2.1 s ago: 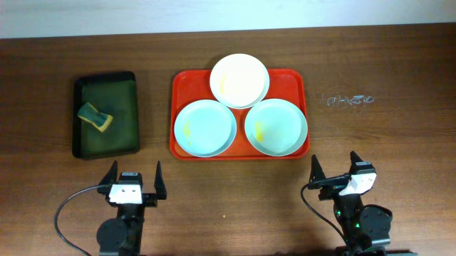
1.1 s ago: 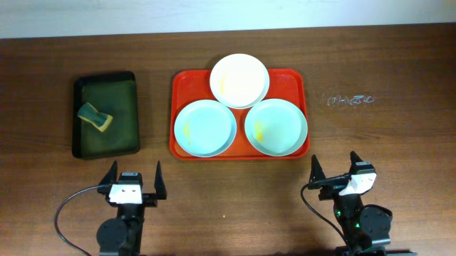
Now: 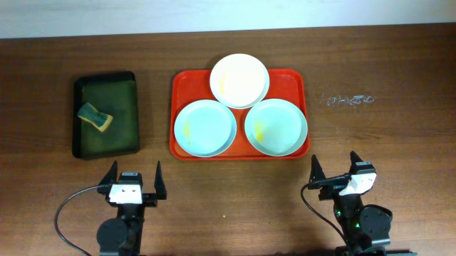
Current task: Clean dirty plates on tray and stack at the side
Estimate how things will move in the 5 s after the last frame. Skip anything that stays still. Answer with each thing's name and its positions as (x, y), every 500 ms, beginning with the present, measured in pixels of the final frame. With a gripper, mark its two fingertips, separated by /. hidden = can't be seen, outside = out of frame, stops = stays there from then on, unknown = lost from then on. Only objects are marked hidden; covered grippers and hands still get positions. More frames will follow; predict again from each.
green and yellow sponge: (95, 117) (95, 117) hidden (95, 117) (95, 117) (96, 117) (99, 117) (100, 117) (103, 117) (102, 118) (108, 114)
robot's left gripper: (117, 162)/(157, 162) (173, 164)/(202, 197) (107, 75)/(152, 84) (68, 101)/(101, 82) (91, 121)/(116, 103) (94, 127)/(112, 111) (86, 129)/(109, 108) (93, 131)/(115, 110) (96, 130)/(118, 109) (99, 123)/(99, 123) (103, 96)/(103, 96)

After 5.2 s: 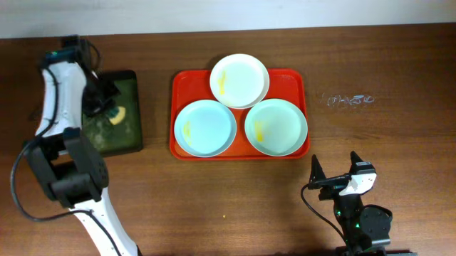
green and yellow sponge: (111, 112) (147, 118) (183, 123) (204, 127) stops
robot's left gripper: (112, 108)/(112, 108) (184, 102)/(184, 102) (202, 127)/(208, 126) (123, 106)/(159, 92) (93, 126)/(127, 108) stops
robot's right gripper: (315, 156)/(350, 152) (315, 156)/(350, 152) (315, 156)/(350, 152) (315, 156)/(350, 152) (306, 162)/(330, 146) (368, 141)/(409, 126) (256, 80)/(277, 80) (220, 114)/(240, 109) (230, 119)/(241, 116) (235, 120)/(237, 120) (232, 124)/(234, 123)

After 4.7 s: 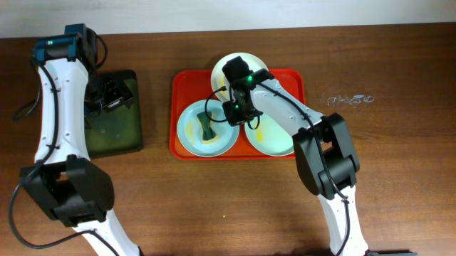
green and yellow sponge: (207, 127) (204, 126) (203, 126) (204, 127) (204, 128) (202, 129) (200, 131) (192, 134) (185, 121) (187, 125) (165, 120)
robot's left gripper: (94, 126)/(128, 108) (108, 125)/(140, 105) (182, 122)/(192, 119) (198, 125)/(208, 122) (184, 126)/(199, 122) (196, 124)/(209, 121) (195, 126)/(205, 124) (188, 132)/(188, 132) (184, 115)/(184, 115) (183, 123)/(183, 123) (162, 114)/(162, 114)

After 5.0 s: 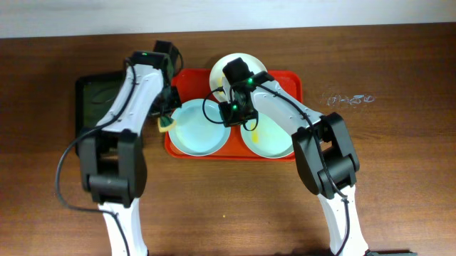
green and yellow sponge: (165, 120) (102, 120) (92, 120) (92, 120) (95, 121) (99, 123) (101, 124) (102, 125) (103, 125) (103, 125) (102, 115)
light blue plate: (199, 127) (198, 125) (205, 107) (212, 107) (247, 88) (326, 87) (344, 91) (343, 95) stops
white plate: (239, 80) (239, 80) (239, 80) (239, 80) (239, 80) (239, 80) (239, 80) (239, 80) (219, 101) (213, 107) (209, 110)
robot's left gripper: (162, 114)/(162, 114) (95, 114)/(95, 114) (88, 117)/(88, 117) (88, 116)/(88, 116) (92, 119)/(92, 119) (94, 119)/(94, 119) (98, 123)/(98, 123) (98, 122)/(98, 122) (98, 121)/(98, 121) (98, 121)/(98, 121) (92, 101)/(92, 101)
robot's right gripper: (228, 123)/(228, 123) (223, 111)/(223, 111) (212, 87)/(212, 87) (220, 92)/(220, 92) (267, 68)/(267, 68) (371, 96)/(371, 96) (361, 70)/(373, 79) (261, 78)/(275, 74) (243, 94)/(243, 94) (232, 100)/(240, 96) (234, 104)/(235, 104)

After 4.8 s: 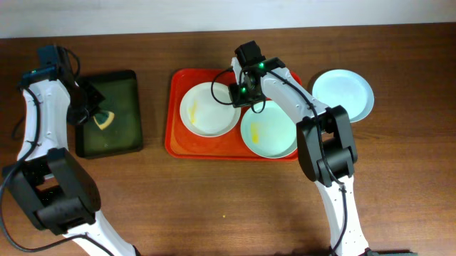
green and yellow sponge: (100, 117) (104, 113) (125, 98) (151, 90) (189, 110) (187, 118) (200, 121) (185, 116) (146, 123) (115, 136) (111, 138)
white plate: (210, 110) (208, 111) (202, 113) (199, 115) (210, 117) (209, 118) (208, 118) (205, 120) (201, 118) (214, 90) (274, 70)
robot's left gripper: (96, 113)/(96, 113) (99, 110)/(99, 110) (99, 112)/(99, 112) (163, 89)/(163, 89) (189, 104)/(189, 104) (193, 116)/(193, 116) (207, 109)/(207, 109) (175, 117)/(175, 117) (141, 111)/(141, 111) (102, 133)/(102, 133) (104, 133)/(104, 133)
robot's right gripper: (236, 102)/(236, 102) (234, 103)/(234, 103) (233, 103)/(234, 103) (222, 110)/(223, 110) (237, 111)/(238, 111) (237, 111)/(237, 111) (234, 111)/(235, 111) (229, 113)/(229, 113) (227, 102)/(227, 102) (211, 71)/(211, 71) (264, 74)/(264, 74)

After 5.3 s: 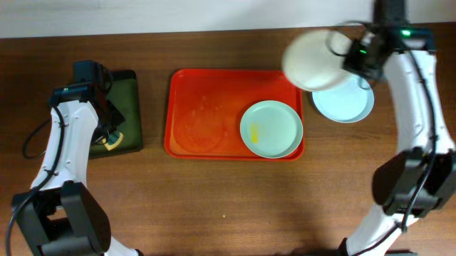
green and yellow sponge: (111, 137) (113, 136) (114, 135) (116, 134) (134, 132) (167, 131) (200, 129) (197, 127) (185, 125) (166, 124) (116, 124)
white plate: (317, 60) (330, 77) (343, 94) stops
light green plate: (272, 129) (272, 129) (272, 129) (252, 129) (237, 129) (227, 128) (217, 128) (213, 128) (210, 128) stops
robot's left gripper: (104, 132)/(104, 132) (105, 130)/(105, 130) (106, 130)/(106, 130) (106, 130)/(106, 130) (127, 124)/(127, 124) (201, 114)/(201, 114) (211, 120)/(211, 120) (195, 119)/(195, 119) (194, 122)/(194, 122) (152, 107)/(152, 107) (108, 121)/(112, 118)
robot's right gripper: (354, 68)/(354, 68) (333, 92)/(348, 101) (277, 119)/(297, 110) (278, 123)/(291, 116) (262, 126)/(266, 125) (244, 123)/(244, 123) (242, 122)/(243, 122) (240, 122)/(241, 122) (240, 122)/(241, 122) (237, 124)/(237, 124) (237, 124)/(237, 124)

